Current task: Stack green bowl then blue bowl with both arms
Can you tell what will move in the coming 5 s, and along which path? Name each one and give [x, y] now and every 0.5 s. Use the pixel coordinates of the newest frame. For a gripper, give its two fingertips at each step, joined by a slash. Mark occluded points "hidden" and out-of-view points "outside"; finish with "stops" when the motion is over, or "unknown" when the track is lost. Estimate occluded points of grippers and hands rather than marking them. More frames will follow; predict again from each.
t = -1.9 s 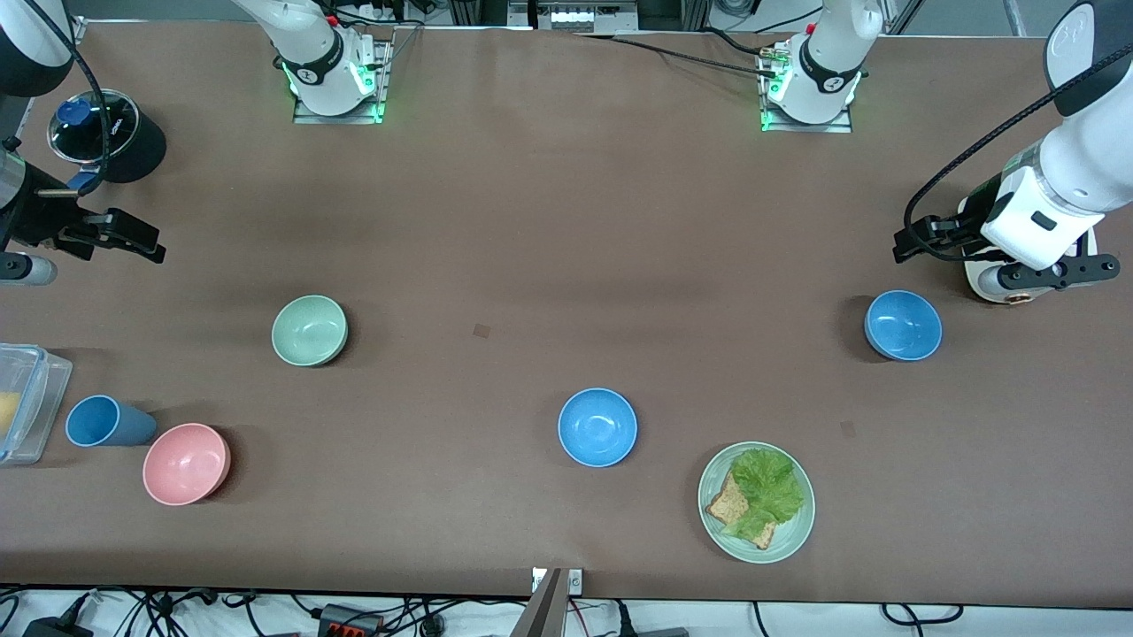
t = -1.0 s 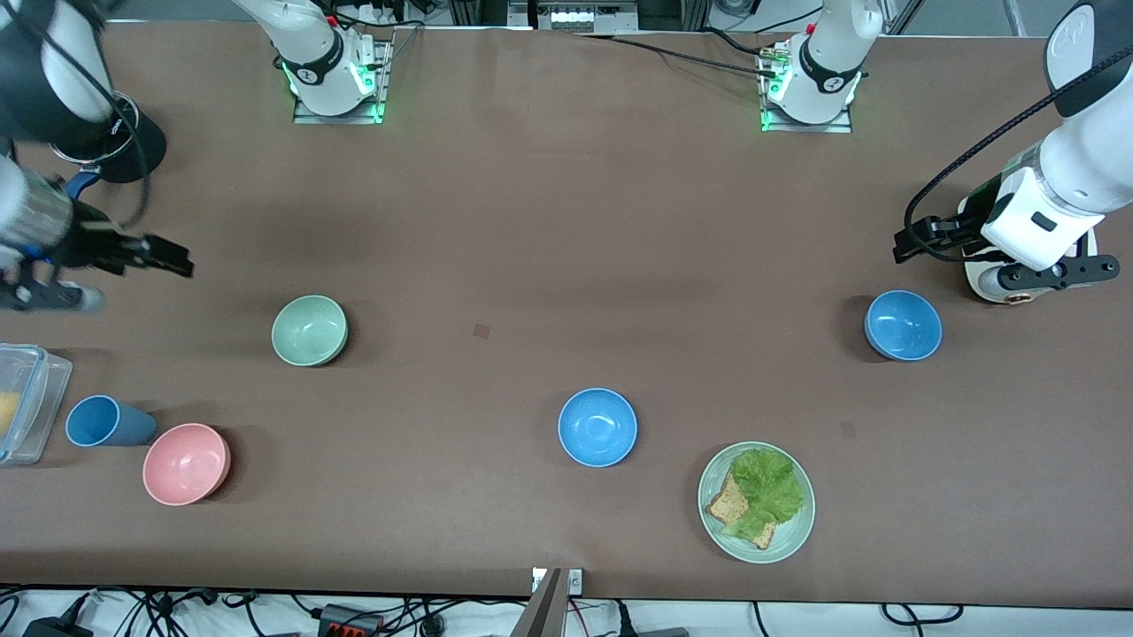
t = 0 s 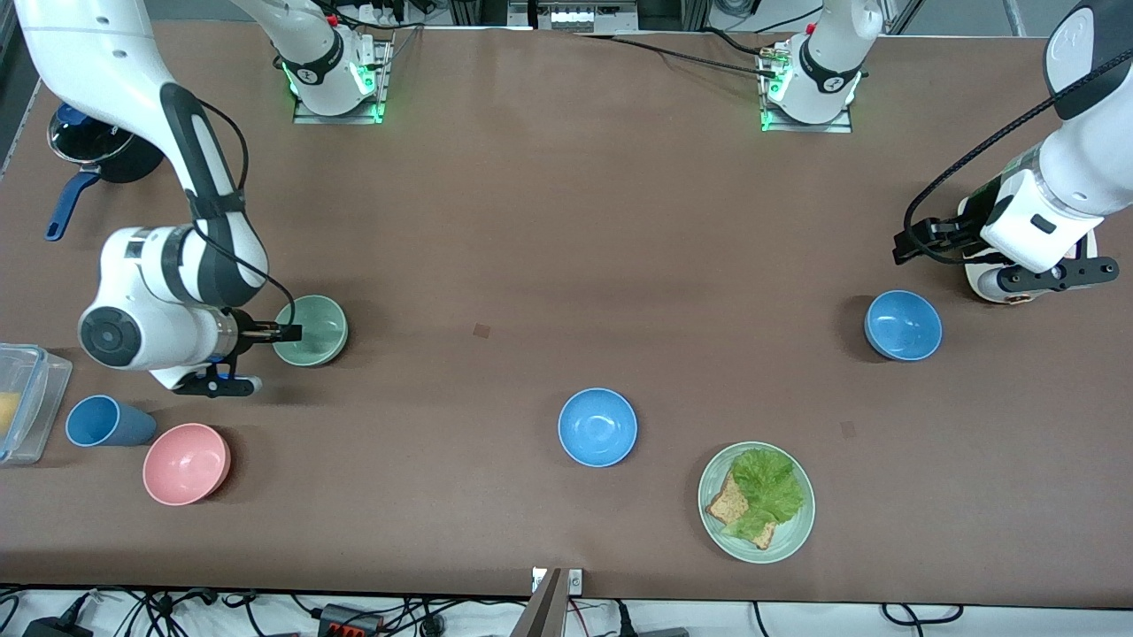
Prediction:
green bowl: [310, 331] [317, 331] [324, 331] [366, 320] [480, 294] [543, 281] [558, 280] [573, 280] stops
robot's left gripper: [898, 258]/[961, 251] [898, 258]/[960, 251] [898, 258]/[960, 252] [898, 259]/[960, 252] [898, 259]/[960, 252] [898, 259]/[960, 252] [898, 259]/[960, 252] [898, 258]/[960, 251] [891, 270]/[951, 263] [915, 302]/[975, 298] [928, 310]/[980, 313]
robot's right gripper: [247, 329]/[295, 331] [263, 327]/[305, 328] [291, 329]/[295, 329] [326, 327]/[329, 326] [439, 299]/[442, 299] [527, 280]/[530, 280] [538, 278]/[540, 278] [526, 288]/[557, 289] [398, 304]/[454, 315] [255, 332]/[312, 347] [116, 321]/[182, 329]

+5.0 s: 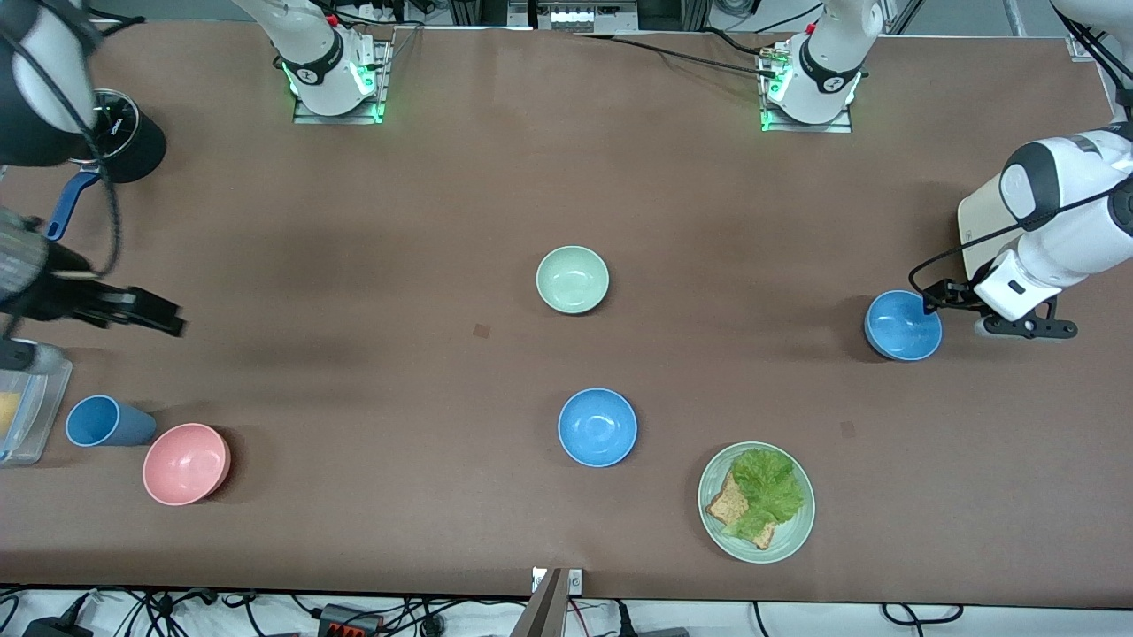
blue bowl: [903, 326] [903, 326] [903, 326] [891, 321] [873, 316] [833, 308] [729, 297] [624, 285] [584, 278] [574, 273] [572, 274]
robot's left gripper: [928, 309]/[979, 312] [919, 306]/[966, 309] [906, 311]/[944, 314] [911, 313]/[932, 314] [906, 316]/[911, 317] [872, 316]/[875, 316] [741, 290]/[745, 290] [636, 271]/[639, 270] [600, 265]/[603, 264] stops
robot's right gripper: [109, 321]/[176, 328] [56, 301]/[126, 304] [78, 268]/[145, 270] [85, 255]/[151, 257] [87, 254]/[152, 257] [86, 256]/[152, 258] stops

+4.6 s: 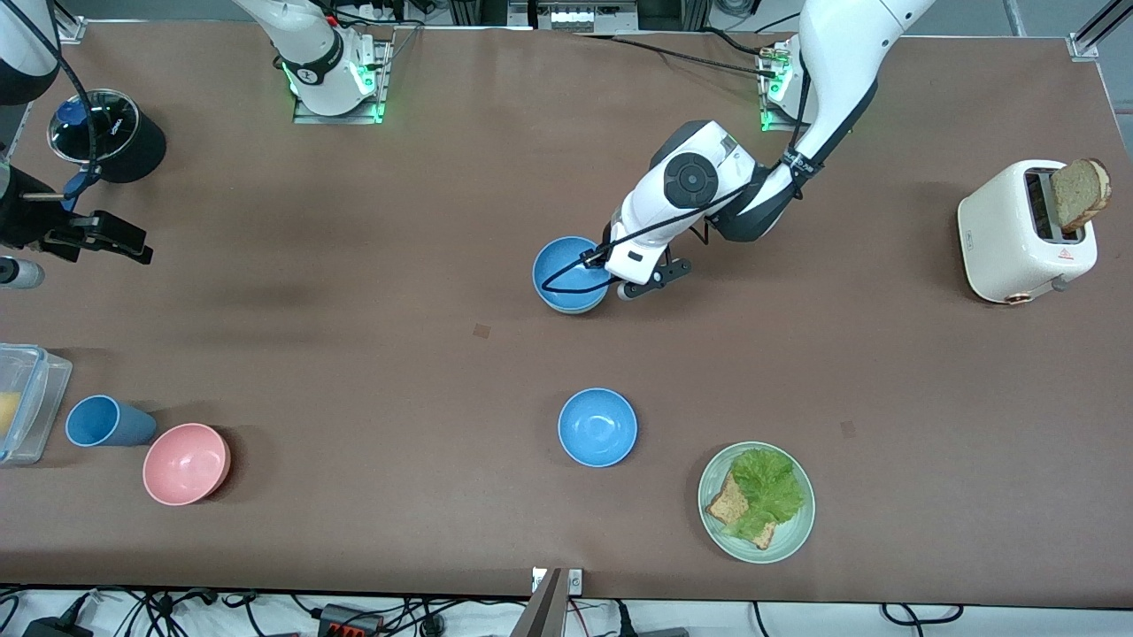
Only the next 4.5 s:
robot's left gripper: [598, 262]/[601, 261] [602, 263]/[606, 262] [612, 274]/[626, 267] [671, 305]/[691, 295] [766, 334]/[818, 321] [870, 346]/[927, 339] [903, 311]/[968, 309] [974, 209]/[1044, 214] [920, 197]/[987, 206] [880, 216]/[944, 225]

